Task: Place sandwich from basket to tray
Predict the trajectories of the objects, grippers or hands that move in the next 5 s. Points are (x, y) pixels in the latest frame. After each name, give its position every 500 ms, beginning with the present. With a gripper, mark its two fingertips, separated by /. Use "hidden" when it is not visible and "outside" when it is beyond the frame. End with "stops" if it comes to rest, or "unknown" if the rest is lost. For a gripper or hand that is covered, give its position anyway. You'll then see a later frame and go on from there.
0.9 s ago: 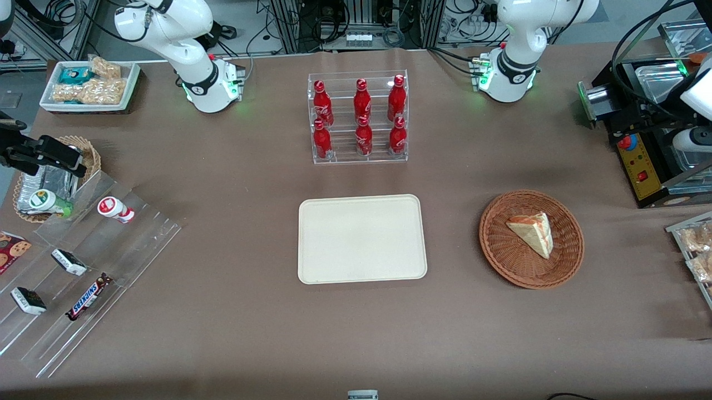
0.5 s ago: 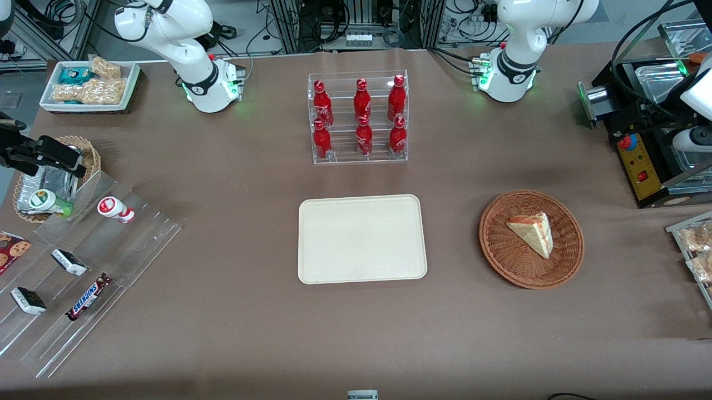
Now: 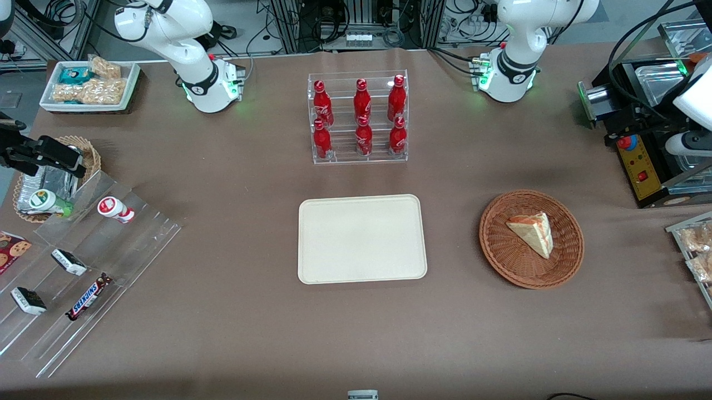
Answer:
triangular sandwich: (533, 232) (533, 232) (533, 232) (533, 232) (533, 232) (533, 233) (510, 235) (438, 236) (375, 236) (359, 238) (362, 240)
gripper: (606, 143)/(655, 144) (583, 167)/(626, 169) (553, 198)/(589, 199) (543, 215)/(572, 204) (541, 234)/(556, 211) (533, 235)/(542, 218) (526, 232)/(530, 225) (440, 225)/(444, 222) (367, 228)/(372, 227) (361, 229)/(365, 229) (348, 229)/(373, 226)

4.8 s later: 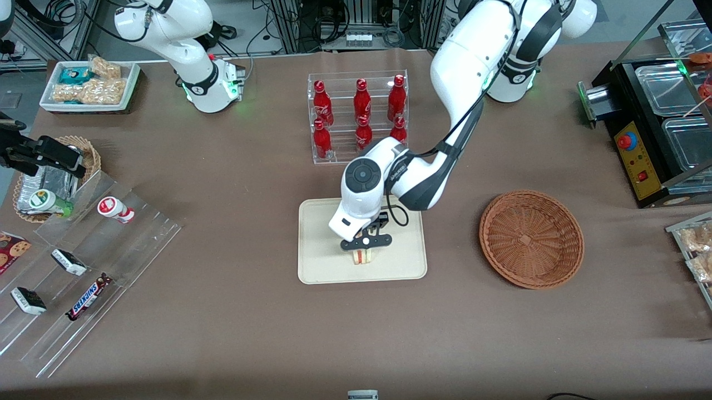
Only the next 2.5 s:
gripper: (353, 233)/(370, 231) (368, 215)/(403, 208) (446, 226)/(481, 218) (528, 206)/(567, 204) (595, 186)/(638, 191) (636, 183)/(682, 187)

